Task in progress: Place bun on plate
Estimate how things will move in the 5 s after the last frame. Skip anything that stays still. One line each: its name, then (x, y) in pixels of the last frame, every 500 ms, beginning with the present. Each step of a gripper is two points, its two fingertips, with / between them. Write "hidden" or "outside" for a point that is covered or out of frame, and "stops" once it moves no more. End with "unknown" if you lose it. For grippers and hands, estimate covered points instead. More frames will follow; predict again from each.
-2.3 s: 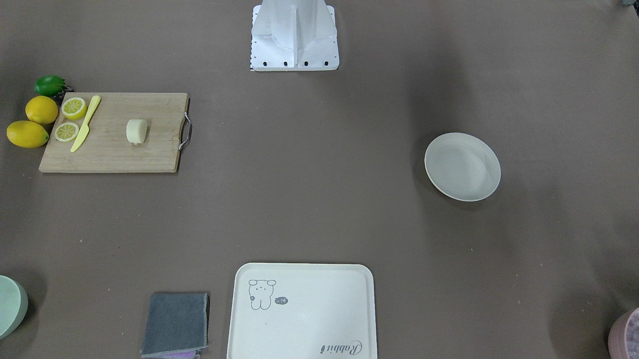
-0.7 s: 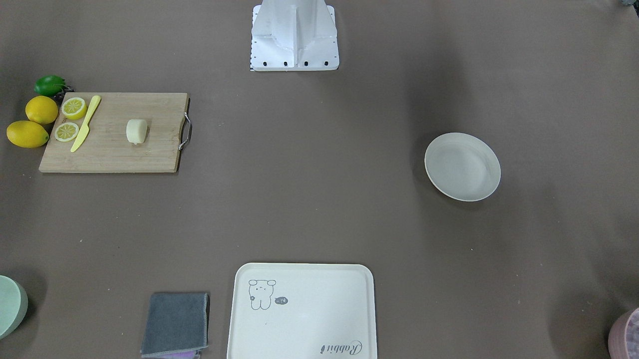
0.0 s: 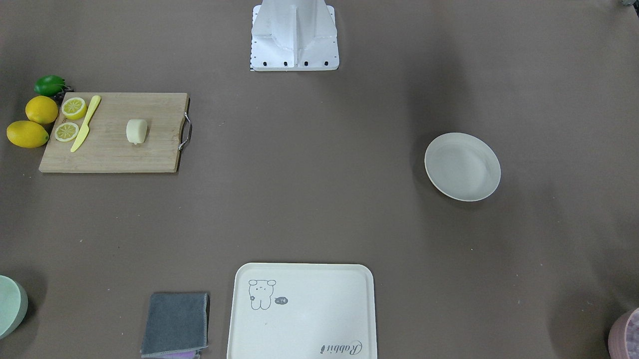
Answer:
round white plate: (462, 167) (462, 167) (462, 167) (462, 167) (462, 167) (462, 167) (462, 167) (460, 167) (455, 166) (427, 162) (398, 158)
robot's left gripper: outside outside outside outside/(635, 89) (613, 116)/(581, 112) (554, 139)/(527, 136) (515, 153)/(492, 151) (508, 162)/(488, 160) (492, 163)/(489, 163) (486, 161)/(485, 161) (456, 155)/(455, 154)
robot's right gripper: outside outside outside outside outside outside outside outside outside (4, 130)/outside (54, 124)/(15, 137)

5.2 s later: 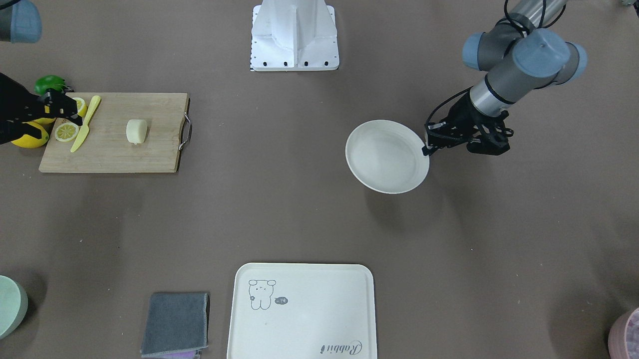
round white plate: (387, 157) (353, 154) (318, 152) (293, 151) (295, 155) stops
pale steamed bun: (137, 131) (137, 131) (137, 131) (137, 131) (138, 131) (149, 130) (182, 130) (228, 137) (273, 144) (294, 148) (293, 149)
robot's left gripper: (427, 153)/(426, 153) (368, 150)/(367, 150) (337, 145)/(336, 145) (331, 144)/(331, 144) (331, 144)/(330, 144) (340, 142)/(320, 142) (355, 145)/(328, 144) (411, 140)/(383, 138) (465, 131)/(434, 127) (483, 127)/(453, 122) (482, 128)/(452, 123)
robot's right gripper: (80, 122)/(43, 135) (138, 122)/(102, 133) (148, 130)/(115, 138) (151, 129)/(121, 136) (149, 129)/(129, 133) (146, 129)/(142, 130) (189, 129)/(186, 130) (247, 142)/(244, 143) (294, 149)/(290, 149) (304, 145)/(289, 148) (307, 145)/(287, 149)

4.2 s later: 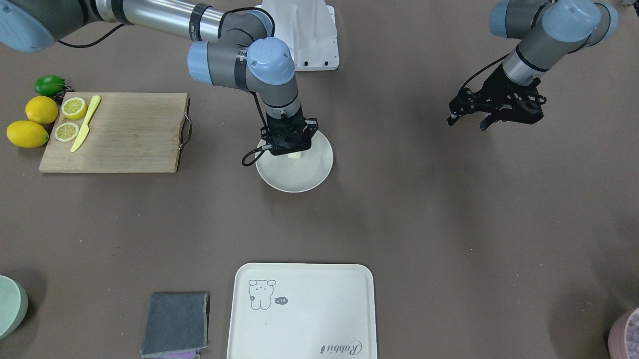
robot's left gripper: (480, 128)/(450, 123) (483, 127)/(453, 122) (482, 129)/(453, 124) (526, 130)/(494, 124) (617, 123)/(581, 117) (635, 107)/(602, 101) outside/(615, 100) outside/(617, 100) outside/(624, 100) stops
robot's right gripper: (300, 146)/(291, 148) (306, 145)/(287, 148) (309, 144)/(277, 150) (260, 140)/(223, 147) (133, 152)/(92, 164) outside outside outside stops

